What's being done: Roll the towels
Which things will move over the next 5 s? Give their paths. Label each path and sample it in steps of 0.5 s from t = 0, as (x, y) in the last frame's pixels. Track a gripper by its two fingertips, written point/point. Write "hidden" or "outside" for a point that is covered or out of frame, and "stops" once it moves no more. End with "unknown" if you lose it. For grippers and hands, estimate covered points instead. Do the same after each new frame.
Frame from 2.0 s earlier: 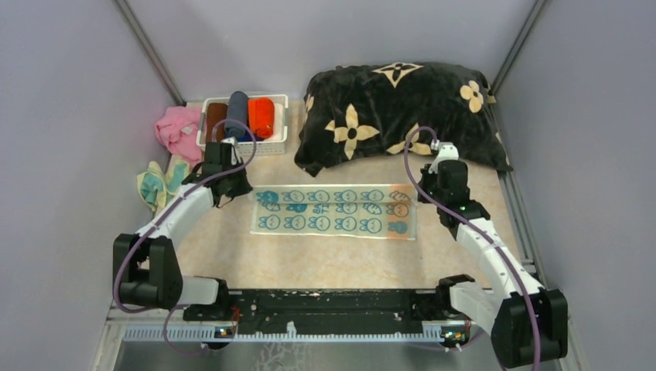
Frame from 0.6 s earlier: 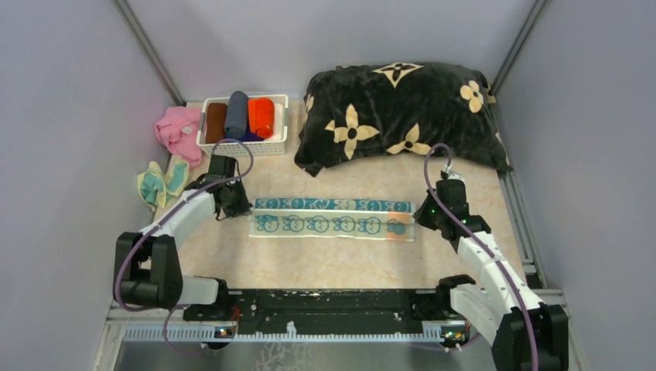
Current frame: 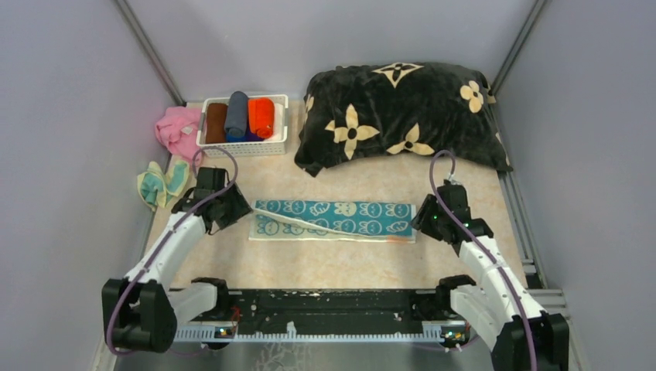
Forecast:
teal patterned towel: (333, 220) (332, 220) (332, 220) (335, 219) (336, 218) (336, 218) (348, 217) (358, 211) (345, 213) (333, 215) (329, 216)
robot's left gripper: (236, 219)/(250, 210) (235, 210)/(248, 201) (262, 211)/(267, 207) (262, 216)/(271, 208) (245, 199)/(261, 192) (244, 204)/(261, 198) (246, 204)/(263, 198) (263, 208)/(278, 201) (286, 217)/(294, 213) (291, 217)/(294, 216) (293, 217)/(296, 216)
robot's right gripper: (412, 222)/(423, 227) (402, 207)/(415, 212) (390, 203)/(403, 208) (400, 194)/(413, 199) (413, 204)/(423, 206) (411, 212)/(420, 213) (412, 212)/(413, 212) (439, 191)/(440, 191) (376, 196)/(377, 196) (319, 207)/(320, 207) (302, 212)/(302, 212)

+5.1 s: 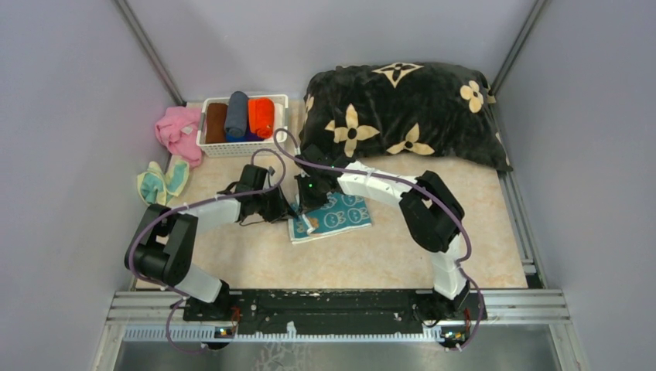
teal patterned towel: (329, 216) (329, 216) (329, 216) (327, 215) (324, 216) (323, 216) (318, 215) (312, 213) (313, 214) (317, 217) (319, 218)
robot's left gripper: (293, 218)/(296, 216) (280, 221)/(291, 216) (271, 216)/(284, 211) (296, 227)/(303, 224) (285, 223)/(294, 218) (286, 214)/(292, 210) (286, 188)/(298, 182) (262, 198)/(280, 190) (275, 216)/(291, 206) (305, 194)/(321, 189) (282, 190)/(300, 185)
robot's right gripper: (300, 213)/(301, 213) (293, 215)/(302, 214) (330, 197)/(342, 197) (345, 212)/(353, 214) (350, 206)/(356, 209) (344, 196)/(350, 198) (345, 224)/(352, 223) (343, 224)/(355, 219) (337, 216)/(350, 210) (324, 267)/(335, 259) (323, 257)/(332, 243)

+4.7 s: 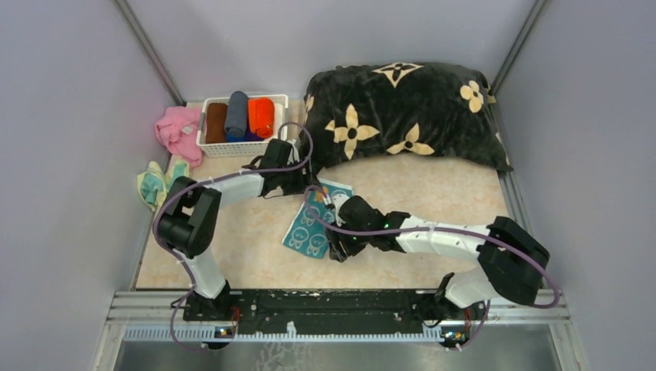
robot's left gripper: (304, 190)/(321, 187) (269, 209)/(286, 200) (264, 234)/(281, 222) (271, 250)/(285, 236) (280, 248)/(288, 238) (276, 241)/(284, 233) (264, 243)/(278, 232) (275, 253)/(286, 244) (280, 248)/(289, 240) (285, 245)/(292, 238) (286, 244)/(292, 237)
robot's right gripper: (331, 256)/(343, 247) (313, 257)/(319, 243) (314, 263)/(319, 251) (312, 254)/(312, 253) (309, 257)/(309, 257) (309, 258)/(309, 258) (312, 260)/(312, 259) (313, 259)/(314, 259) (313, 250)/(318, 248) (302, 257)/(307, 250) (306, 257)/(311, 250)

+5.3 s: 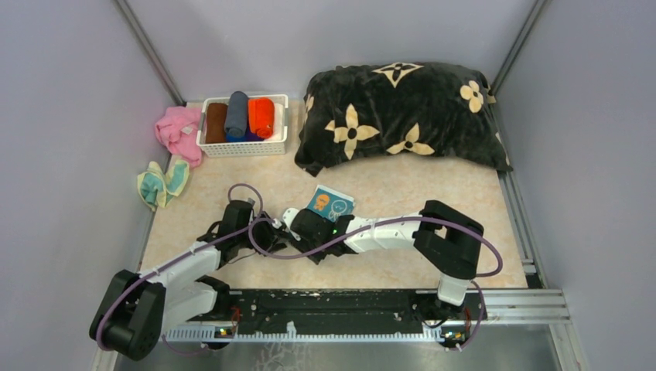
robot's right gripper: (310, 255)/(314, 247) (307, 252)/(308, 250) (302, 257)/(302, 256) (303, 252)/(303, 252) (305, 249)/(309, 250) (305, 254)/(314, 243) (304, 258)/(310, 247) (308, 253)/(308, 252) (302, 250)/(303, 250) (307, 251)/(307, 251) (311, 245)/(316, 244)

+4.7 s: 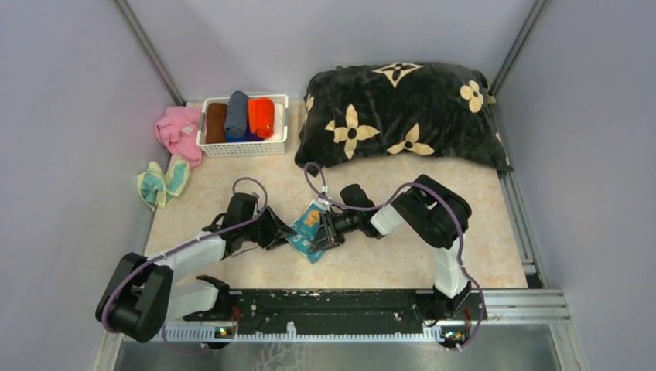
robot's left gripper: (288, 239)/(295, 232) (291, 235)/(297, 229) (292, 235)/(297, 229) (291, 235)/(298, 228) (279, 233)/(291, 222) (282, 241)/(293, 231) (288, 237)/(295, 231) (288, 237)/(295, 231) (288, 236)/(296, 229) (274, 228)/(288, 218) (278, 240)/(290, 230)
robot's right gripper: (309, 251)/(310, 251) (311, 245)/(318, 239) (304, 252)/(310, 240) (310, 250)/(315, 240) (307, 244)/(307, 243) (308, 250)/(309, 250) (313, 244)/(318, 241) (305, 255)/(313, 240) (311, 253)/(317, 241) (305, 246)/(306, 245) (300, 250)/(301, 250)

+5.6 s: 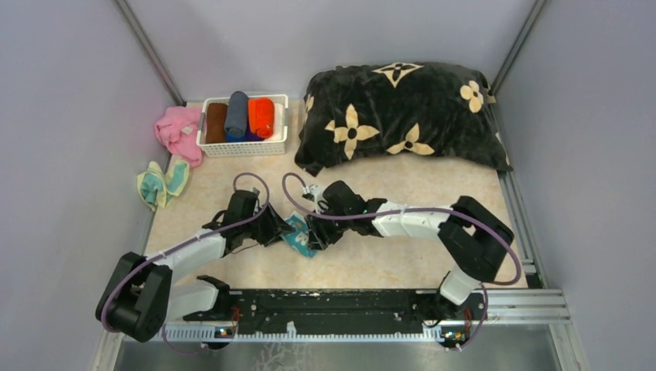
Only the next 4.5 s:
robot's left gripper: (285, 235)/(293, 229) (285, 235)/(293, 229) (286, 233)/(295, 226) (280, 232)/(293, 221) (288, 239)/(298, 228) (296, 236)/(302, 229) (297, 235)/(303, 228) (297, 236)/(306, 226) (301, 235)/(310, 226) (307, 232)/(312, 228)
robot's right gripper: (309, 247)/(317, 239) (295, 252)/(305, 234) (305, 254)/(310, 242) (303, 252)/(308, 245) (304, 252)/(307, 251) (308, 251)/(313, 250) (317, 239)/(326, 235) (315, 243)/(316, 242) (310, 245)/(311, 244) (310, 245)/(311, 245)

